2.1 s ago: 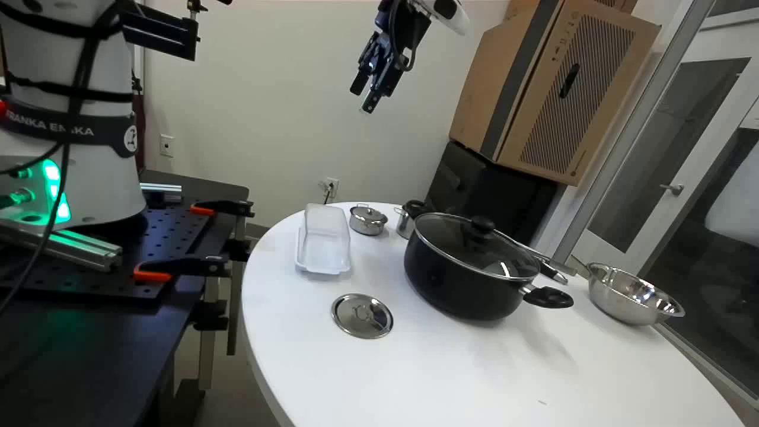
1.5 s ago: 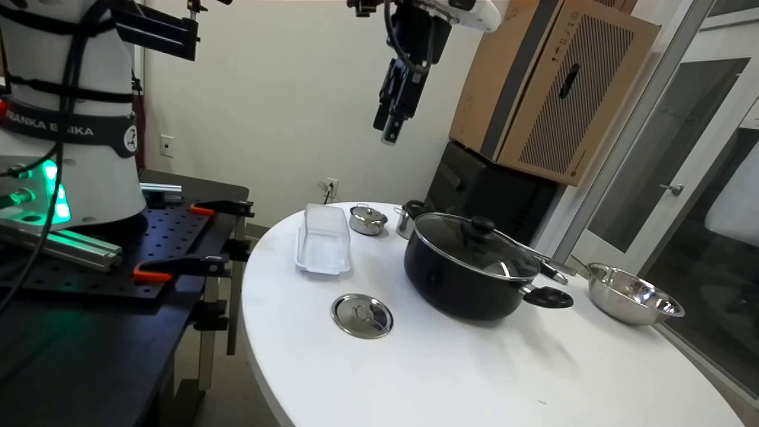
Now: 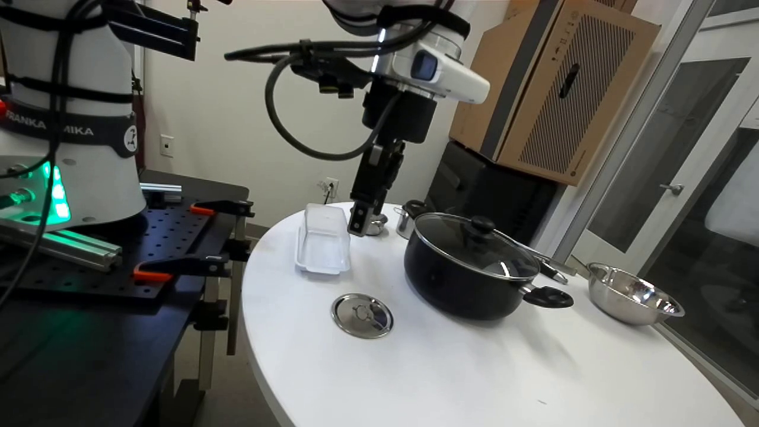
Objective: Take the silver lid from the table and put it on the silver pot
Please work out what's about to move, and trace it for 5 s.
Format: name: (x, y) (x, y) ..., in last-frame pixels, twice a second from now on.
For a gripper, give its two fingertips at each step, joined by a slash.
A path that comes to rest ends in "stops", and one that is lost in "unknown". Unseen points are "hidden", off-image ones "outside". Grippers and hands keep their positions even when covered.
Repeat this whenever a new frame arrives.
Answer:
small silver lid: (362, 316) (362, 316) (362, 316) (362, 316) (362, 316) (362, 316) (362, 316) (362, 316) (364, 316) (366, 315) (367, 291)
gripper: (359, 236)/(373, 217) (357, 276)/(376, 251) (357, 297)/(378, 271) (360, 306)/(379, 280) (362, 313)/(381, 287) (361, 319)/(379, 292) (361, 318)/(378, 293) (360, 320)/(377, 297) (365, 318)/(371, 309) (370, 315)/(370, 315) (369, 294)/(369, 293)

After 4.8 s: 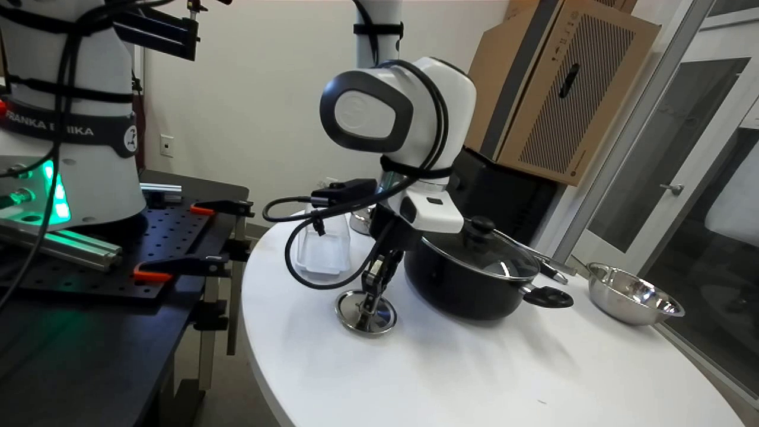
small silver lid: (365, 312) (370, 259) (375, 205) (387, 161) (412, 139) (412, 144) (416, 152) (422, 169) (427, 185) (427, 196) (426, 201)
gripper: (369, 310)/(370, 310) (368, 254)/(368, 253) (383, 192)/(383, 192) (387, 159)/(387, 158) (415, 139)/(415, 139) (415, 141)/(414, 141) (419, 152)/(419, 151) (424, 168)/(423, 167) (430, 186)/(430, 186) (429, 196)/(429, 196) (430, 203)/(430, 203)

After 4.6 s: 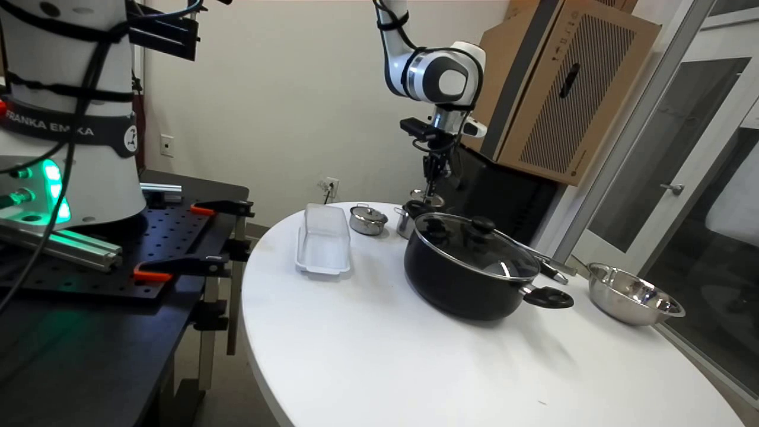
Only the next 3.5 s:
gripper: (429, 197)/(429, 197) (430, 204)/(430, 204) (426, 205)/(425, 205) (424, 210)/(424, 210) (424, 212)/(424, 211) (423, 212)/(423, 211) (426, 214)/(420, 208) (437, 207)/(425, 195)

